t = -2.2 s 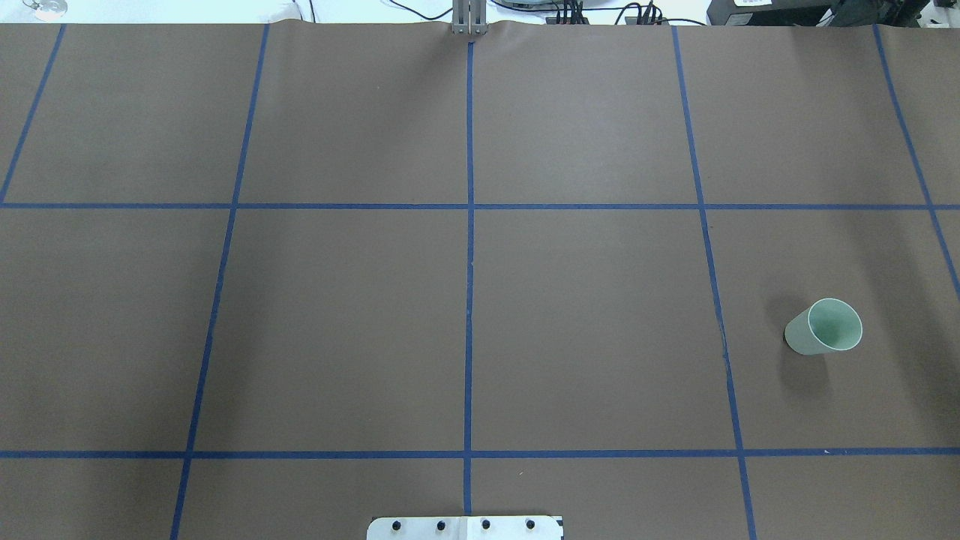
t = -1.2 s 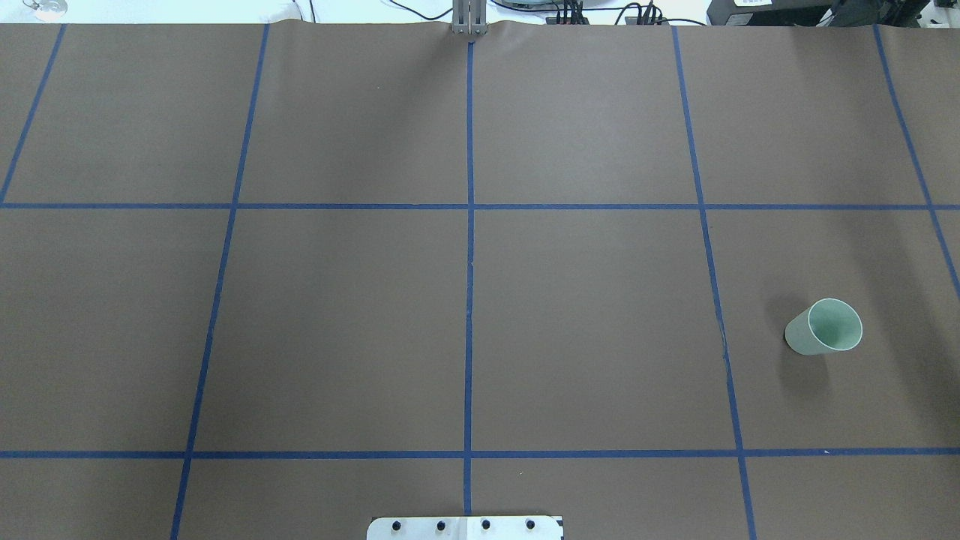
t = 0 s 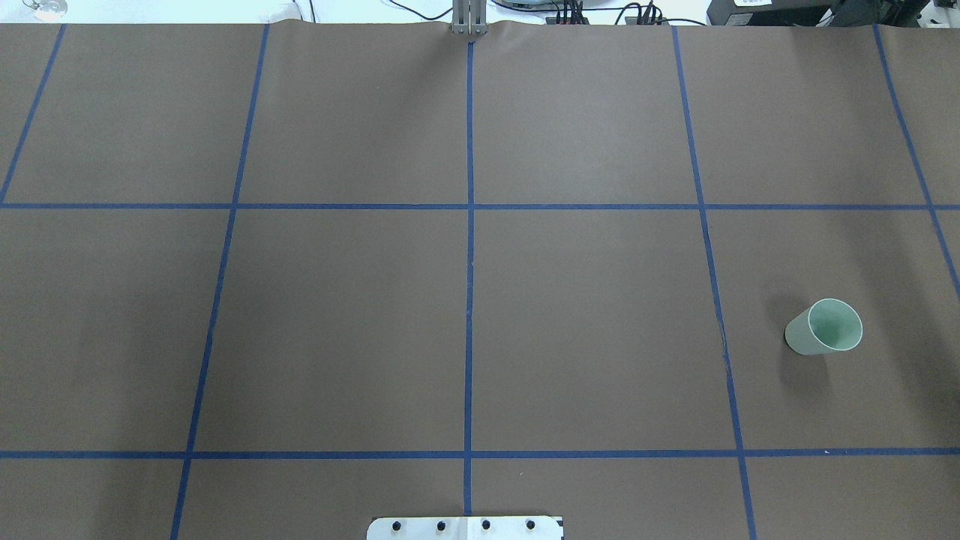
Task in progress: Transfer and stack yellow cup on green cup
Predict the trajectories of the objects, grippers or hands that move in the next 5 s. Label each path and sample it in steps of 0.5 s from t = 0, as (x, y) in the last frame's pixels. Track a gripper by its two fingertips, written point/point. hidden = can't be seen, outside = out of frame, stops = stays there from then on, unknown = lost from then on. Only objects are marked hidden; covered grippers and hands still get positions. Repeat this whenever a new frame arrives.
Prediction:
robot's left gripper: outside outside outside outside outside outside outside outside outside outside (49, 47)/(99, 36)

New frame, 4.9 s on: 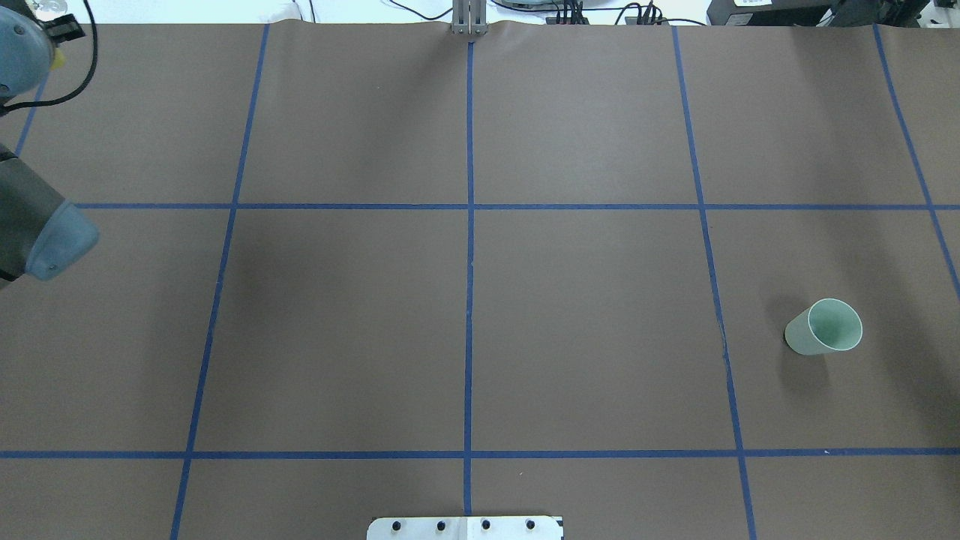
yellow cup: (36, 42) (187, 67) (292, 123) (355, 172) (437, 235) (463, 254) (479, 250) (487, 246) (494, 243) stops
robot's left gripper: (10, 49)/(61, 36) (184, 66)/(227, 69) (301, 121)/(336, 132) (358, 162)/(388, 178) (441, 235)/(471, 257) (463, 252)/(492, 277) (483, 246)/(513, 271) (488, 245)/(519, 269) (496, 242)/(527, 266) stops
robot's right gripper: outside (933, 132)/outside (807, 107)/(864, 118) (649, 148)/(703, 162) (533, 167)/(592, 185) (506, 181)/(566, 199) (493, 207)/(551, 223) (493, 219)/(546, 233) (501, 231)/(535, 239) (508, 236)/(528, 241) (519, 238)/(525, 240)

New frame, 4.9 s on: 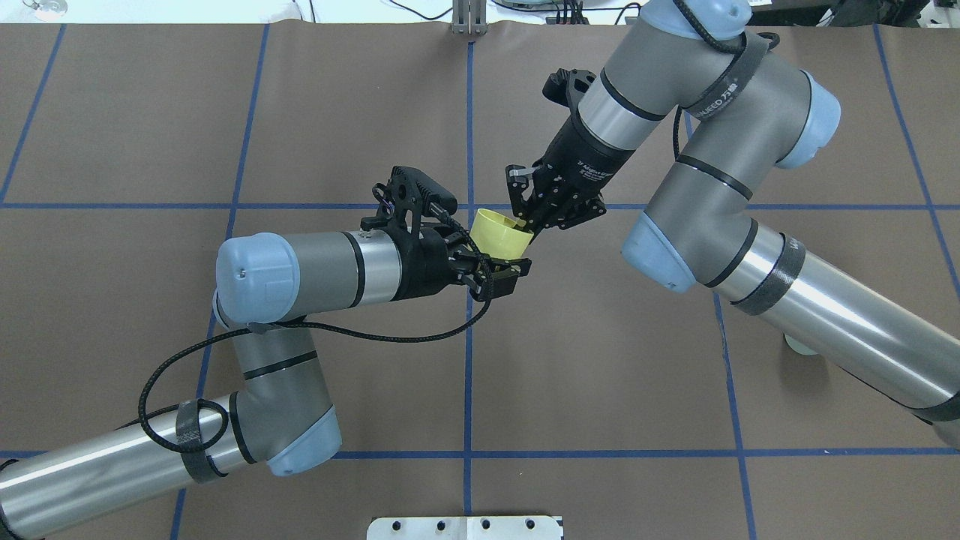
yellow cup: (499, 243) (515, 235) (542, 215) (629, 158) (756, 119) (842, 181) (859, 240) (861, 296) (857, 304) stops
robot's left gripper: (498, 241)/(529, 265) (487, 232)/(530, 264) (479, 220)/(523, 250) (420, 191)/(465, 217) (294, 152)/(339, 172) (152, 128)/(198, 147) (104, 134)/(151, 156) (98, 138)/(145, 160) stops
robot's right gripper: (516, 237)/(525, 239) (525, 240)/(528, 241) (544, 229)/(547, 230) (655, 143)/(657, 144) (785, 102)/(787, 102) (878, 164)/(880, 164) (888, 246)/(891, 246) (888, 285)/(890, 284) (883, 289)/(886, 288) stops

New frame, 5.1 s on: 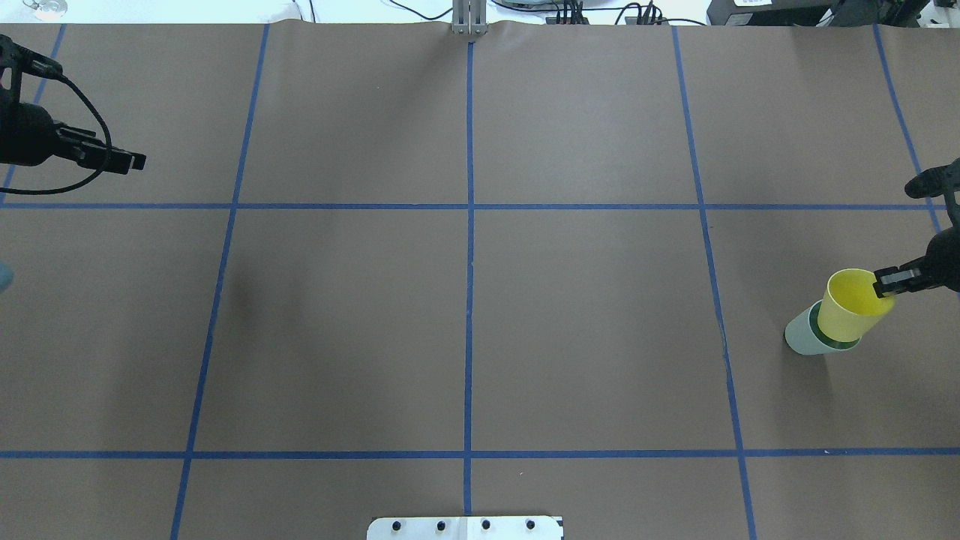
yellow cup: (854, 306) (834, 321) stops
robot's left gripper: (98, 140)/(145, 162) (96, 139)/(143, 162) (16, 117)/(64, 142) outside outside outside outside outside stops
robot's right gripper: (878, 290)/(881, 289) (864, 294)/(887, 290) (878, 266)/(937, 253) outside outside outside outside outside outside outside outside

